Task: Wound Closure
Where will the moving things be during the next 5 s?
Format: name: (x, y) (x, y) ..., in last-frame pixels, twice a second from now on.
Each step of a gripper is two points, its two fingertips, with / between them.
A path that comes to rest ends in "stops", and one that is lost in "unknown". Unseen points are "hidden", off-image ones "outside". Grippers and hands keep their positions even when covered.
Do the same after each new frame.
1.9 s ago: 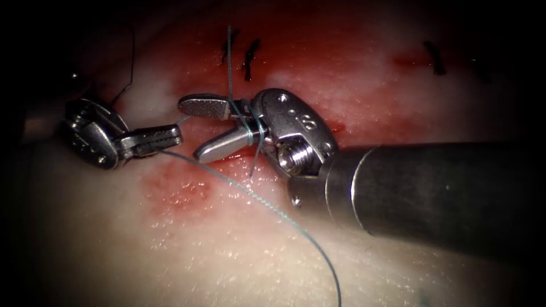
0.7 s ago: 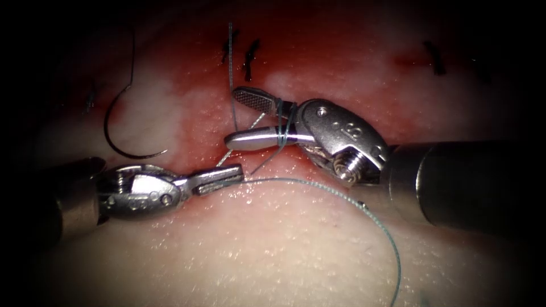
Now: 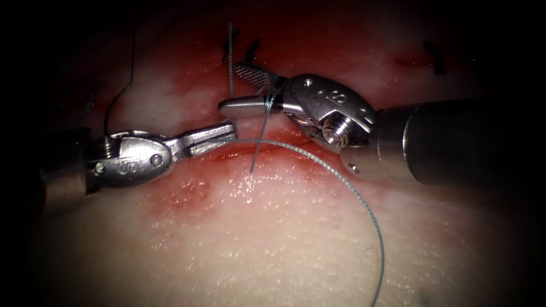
teal suture thread: (282, 147) (275, 133) (273, 133) (263, 133) (250, 134) (237, 135) (232, 133) (234, 134) (236, 136) (234, 137) (237, 141)
left gripper: (234, 127)/(235, 136) (235, 112)/(237, 121) (233, 113)/(234, 123) (223, 83)/(225, 92) (212, 45)/(214, 52) (200, 8)/(203, 11) outside outside outside outside outside
right gripper: (236, 68)/(220, 107) (228, 46)/(209, 79) (212, 48)/(207, 59) (218, 81)/(215, 87) (229, 121)/(226, 128) (241, 161)/(237, 169) (244, 185)/(239, 194) (235, 191)/(231, 200) (233, 200)/(229, 208) (244, 219)/(239, 228) (245, 228)/(240, 236)

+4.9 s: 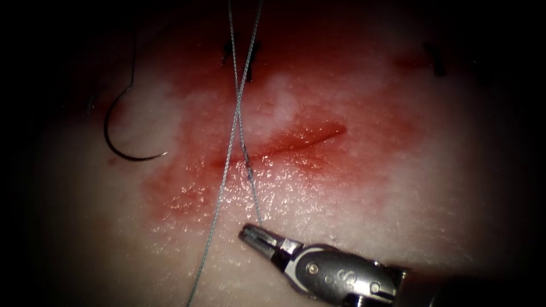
teal suture thread: (236, 141) (240, 144) (259, 143) (281, 142) (269, 153) (207, 182) (216, 181) (225, 181) (240, 185) (263, 196) (280, 203)
left gripper: outside outside outside outside (220, 55)/(219, 67) (159, 149)/(157, 164) (198, 184)/(197, 198) (225, 210)/(224, 224) (226, 210)/(225, 222) (214, 190)/(213, 200) (208, 170)/(206, 179)
right gripper: (245, 228)/(240, 235) (246, 231)/(241, 240) (252, 231)/(234, 268) (279, 221)/(256, 268) (286, 195)/(265, 236) (259, 145)/(257, 154) (212, 124)/(210, 134) (176, 103)/(174, 113) (171, 103)/(172, 114) (192, 138)/(196, 150) (210, 165)/(215, 175)

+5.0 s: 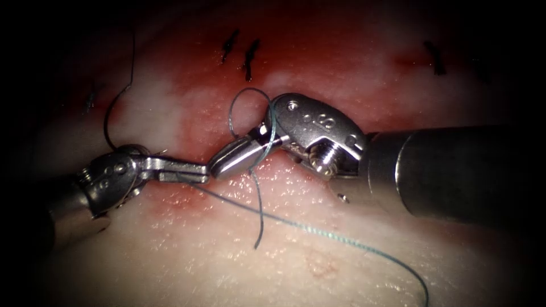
teal suture thread: (280, 203) (281, 202) (284, 206) (285, 210) (284, 212) (268, 203) (249, 192) (229, 181) (240, 189) (244, 191) (242, 187)
left gripper: (208, 170)/(206, 179) (215, 166)/(214, 176) (225, 167)/(224, 176) (223, 169)/(222, 179) (221, 172)/(220, 182) (223, 204)/(222, 215) (226, 244)/(224, 255) (229, 284)/(227, 295) outside outside outside
right gripper: (210, 165)/(215, 175) (233, 185)/(239, 194) (224, 210)/(264, 232) (228, 223)/(275, 245) (235, 233)/(250, 241) (235, 213)/(243, 218) (234, 185)/(241, 191) (232, 158)/(239, 164) (236, 138)/(243, 144) (234, 119)/(241, 125) (225, 105)/(230, 110)

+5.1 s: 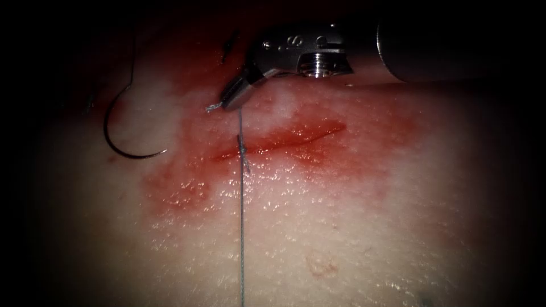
teal suture thread: (241, 186) (240, 186) (241, 186) (250, 189) (249, 187) (247, 184) (262, 176) (276, 167) (282, 165) (273, 172) (267, 178)
left gripper: outside outside outside outside outside (246, 260)/(245, 273) (250, 178)/(249, 191) (253, 96)/(253, 109) (243, 51)/(243, 65) (213, 63)/(214, 76) (192, 79)/(194, 92)
right gripper: (222, 103)/(227, 108) (215, 106)/(221, 112) (218, 107)/(223, 113) (201, 99)/(220, 133) (216, 80)/(235, 127) (216, 107)/(232, 154) (190, 135)/(200, 167) (163, 162)/(168, 180) (156, 169)/(157, 179) (176, 144)/(176, 154) (193, 121)/(194, 136)

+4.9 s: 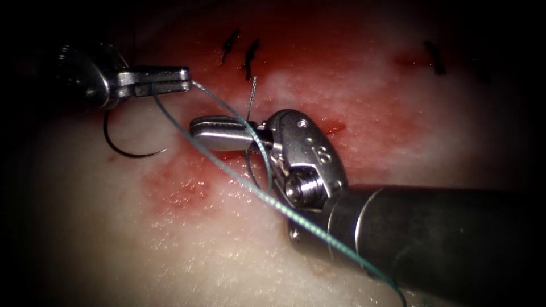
teal suture thread: (266, 177) (272, 182) (277, 187) (290, 193) (306, 188) (319, 184) (324, 183) (319, 181) (309, 176) (299, 171) (289, 159)
left gripper: (189, 72)/(190, 85) (207, 105)/(208, 117) (225, 137)/(226, 148) (242, 170)/(243, 180) (252, 170)/(254, 180) (261, 168)/(263, 178) (265, 166)/(267, 176) (256, 162)/(257, 172) (234, 150)/(235, 160) (212, 138)/(214, 147) (192, 95)/(194, 104)
right gripper: (192, 125)/(192, 134) (197, 109)/(204, 142) (203, 94)/(216, 151) (213, 99)/(217, 153) (238, 95)/(228, 127) (256, 98)/(241, 115) (256, 107)/(245, 118) (244, 106)/(238, 113) (235, 102)/(230, 109) (225, 98)/(222, 106) (236, 125)/(235, 135)

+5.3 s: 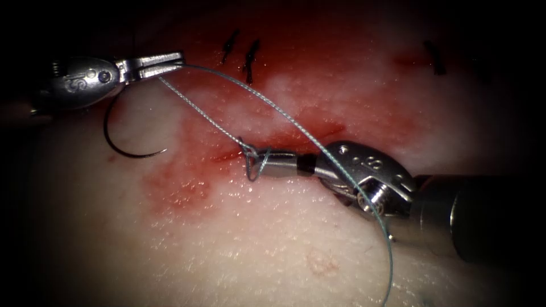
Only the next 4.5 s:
teal suture thread: (283, 150) (275, 136) (261, 142) (254, 144) (254, 145) (260, 146) (275, 146) (296, 143) (317, 141) (327, 140)
right gripper: (251, 154)/(250, 165) (266, 175)/(265, 184) (264, 187)/(263, 196) (260, 193)/(259, 203) (260, 202)/(258, 211) (268, 195)/(264, 221) (272, 168)/(265, 219) (247, 144)/(239, 193) (222, 119)/(213, 167) (204, 109)/(196, 156)

